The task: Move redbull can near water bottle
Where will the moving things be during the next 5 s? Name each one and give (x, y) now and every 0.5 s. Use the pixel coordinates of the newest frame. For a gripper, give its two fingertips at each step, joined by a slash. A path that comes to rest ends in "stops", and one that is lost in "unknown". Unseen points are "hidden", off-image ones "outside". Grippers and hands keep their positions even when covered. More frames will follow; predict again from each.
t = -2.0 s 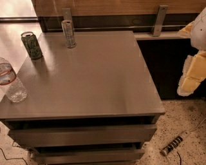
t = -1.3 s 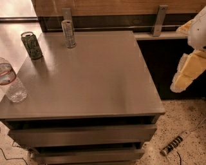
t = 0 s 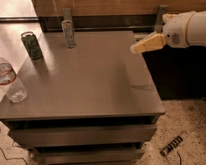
robot gripper: (132, 49)/(164, 17) (115, 41)/(149, 10) (114, 39)/(147, 9) (99, 37)/(131, 11) (83, 34)/(114, 13) (71, 33)/(100, 16) (64, 34)/(91, 19) (61, 35)/(87, 21) (58, 35)/(82, 23) (58, 34)/(76, 24) (61, 31)/(69, 26)

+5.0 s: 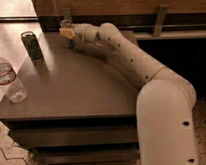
silver redbull can: (68, 34) (67, 34) (66, 33) (66, 32) (66, 30) (67, 36) (65, 46) (55, 60) (45, 69) (42, 73) (40, 74)
robot gripper: (61, 31)/(69, 26) (60, 31)/(68, 26) (59, 30)/(67, 25) (59, 29)/(66, 23) (58, 27)/(66, 21) (59, 33)/(67, 26) (56, 45)/(66, 36) (45, 59)/(56, 49) (34, 68)/(46, 56) (30, 72)/(43, 60) (29, 73)/(42, 62)

